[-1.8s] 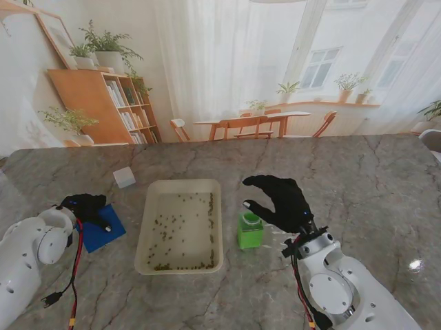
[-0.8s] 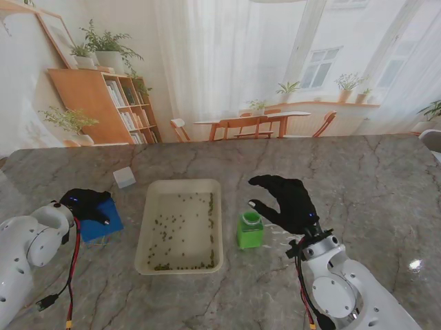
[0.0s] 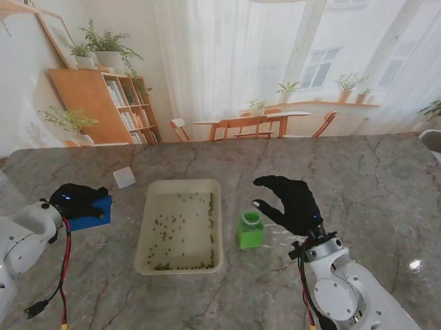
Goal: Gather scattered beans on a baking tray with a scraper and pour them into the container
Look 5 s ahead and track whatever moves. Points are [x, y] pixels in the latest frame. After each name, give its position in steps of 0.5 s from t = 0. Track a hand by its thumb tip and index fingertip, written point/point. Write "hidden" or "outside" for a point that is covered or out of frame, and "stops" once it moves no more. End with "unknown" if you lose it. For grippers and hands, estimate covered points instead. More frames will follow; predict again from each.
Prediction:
blue scraper: [90, 212] [105, 193] [152, 174] [170, 173] [175, 175] [178, 178] [179, 183] [179, 189] [178, 194] [175, 204] [173, 213]
left robot hand: [102, 216]/[107, 191] [119, 196]/[118, 171] [163, 181]/[167, 157] [178, 179]/[185, 158] [182, 181]/[191, 162] [184, 184]/[193, 166] [185, 189]/[195, 171] [186, 195]/[196, 178] [185, 200]/[195, 183] [183, 210]/[192, 190] [183, 219]/[191, 199]
right robot hand: [254, 203]/[254, 182] [254, 201]/[254, 181] [251, 197]/[250, 177] [242, 192]/[240, 173] [229, 193]/[222, 174] [217, 203]/[205, 185] [211, 222]/[193, 202] [209, 238]/[186, 217] [207, 247]/[185, 227] [207, 250]/[184, 228] [206, 254]/[182, 232]

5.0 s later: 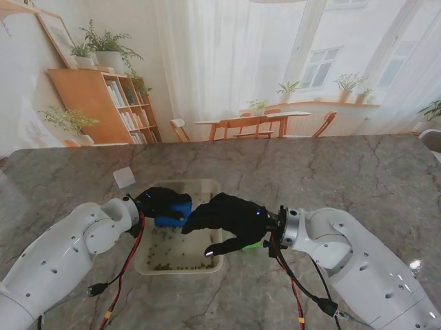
blue scraper: [173, 213] [174, 221] [175, 228] [176, 234] [176, 235] [176, 220] [179, 204] [182, 192] [183, 189] [186, 194] [189, 205]
left robot hand: [183, 219]/[191, 199] [184, 227]/[193, 206] [186, 233]/[194, 212] [187, 240]/[194, 218] [187, 241]/[193, 218] [187, 226]/[193, 205] [189, 210]/[197, 190] [193, 199]/[200, 179] [194, 194]/[201, 175] [197, 198]/[204, 178] [201, 209]/[207, 188]
right robot hand: [206, 254]/[182, 232] [206, 258]/[183, 236] [207, 257]/[184, 235] [208, 256]/[186, 233] [209, 253]/[188, 229] [211, 249]/[191, 224] [214, 246]/[194, 223] [217, 250]/[194, 229] [219, 252]/[195, 234] [222, 247]/[199, 228] [223, 244]/[202, 223]

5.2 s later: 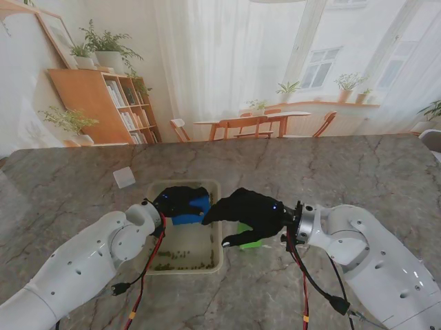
blue scraper: [190, 210] [191, 220] [193, 229] [195, 238] [193, 242] [187, 234] [180, 216] [176, 209] [176, 210] [179, 217] [179, 228]
left robot hand: [202, 214]/[207, 192] [204, 223]/[208, 202] [207, 232]/[211, 209] [208, 241]/[213, 217] [206, 245]/[211, 221] [200, 238]/[206, 215] [193, 220]/[199, 198] [188, 212]/[194, 191] [188, 213]/[194, 192] [191, 222]/[197, 200] [192, 233]/[199, 211]
right robot hand: [223, 244]/[203, 223] [225, 238]/[208, 214] [228, 233]/[214, 208] [232, 230]/[219, 205] [233, 230]/[221, 204] [233, 230]/[221, 205] stops

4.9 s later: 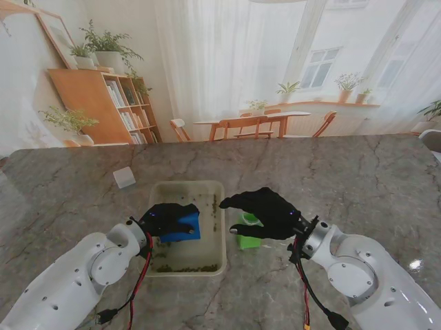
blue scraper: [179, 226] [180, 237] [183, 247] [183, 252] [179, 237] [178, 213] [178, 207] [179, 213] [180, 224] [181, 234] [180, 243]
left robot hand: [192, 232]/[198, 210] [193, 241]/[200, 219] [196, 252]/[203, 228] [196, 256]/[202, 232] [192, 243]/[199, 221] [191, 218]/[197, 197] [190, 211]/[196, 190] [191, 217]/[197, 197] [193, 228]/[199, 207] [194, 238]/[200, 216] [194, 247]/[200, 224]

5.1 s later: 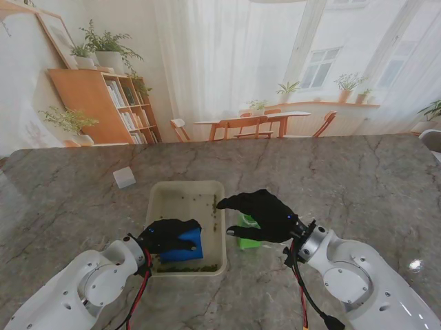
blue scraper: [180, 245] [180, 240] [176, 205] [157, 187] [123, 192] [96, 210] [82, 221] [81, 224] [84, 228] stops
left robot hand: [194, 248]/[200, 225] [193, 245]/[199, 222] [189, 209]/[194, 187] [171, 186]/[171, 164] [136, 185]/[127, 163] [108, 201]/[95, 182] [92, 210]/[74, 197] [90, 213]/[68, 202] [94, 213]/[72, 197] [101, 201]/[81, 182] [131, 204]/[111, 189]
right robot hand: [227, 232]/[217, 207] [229, 230]/[218, 205] [232, 225]/[223, 200] [233, 217]/[228, 192] [236, 211]/[232, 188] [238, 210]/[235, 188] [238, 214]/[236, 191] [239, 216]/[237, 194] [238, 216]/[236, 195] [239, 215]/[237, 194] [242, 212]/[240, 191]

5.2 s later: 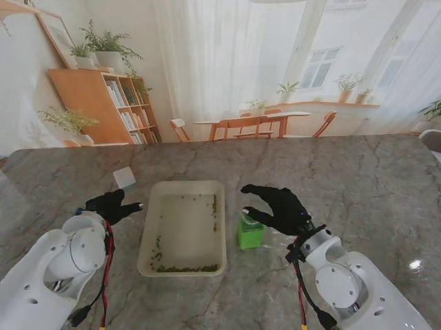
beige baking tray: [184, 228] [184, 228] [185, 229] [186, 229] [186, 229] [186, 229] [184, 227] [177, 225] [170, 223] [173, 218] [173, 211]
green beans: [184, 256] [184, 256] [185, 257] [185, 257] [185, 257] [185, 257] [183, 256] [178, 254] [177, 251] [186, 243] [188, 234]
left robot hand: [142, 206]/[122, 191] [155, 212]/[136, 199] [162, 211]/[146, 197] [165, 213]/[152, 195] [163, 217]/[151, 196] [163, 218]/[153, 195] [162, 215]/[149, 193] [156, 209]/[140, 192] [147, 206]/[130, 196] [147, 206]/[129, 197] [146, 200]/[128, 191]
right robot hand: [243, 210]/[241, 190] [244, 210]/[243, 189] [246, 210]/[244, 189] [247, 210]/[246, 190] [249, 210]/[247, 190] [250, 210]/[250, 191] [252, 209]/[252, 191] [254, 208]/[254, 190] [256, 207]/[256, 189] stops

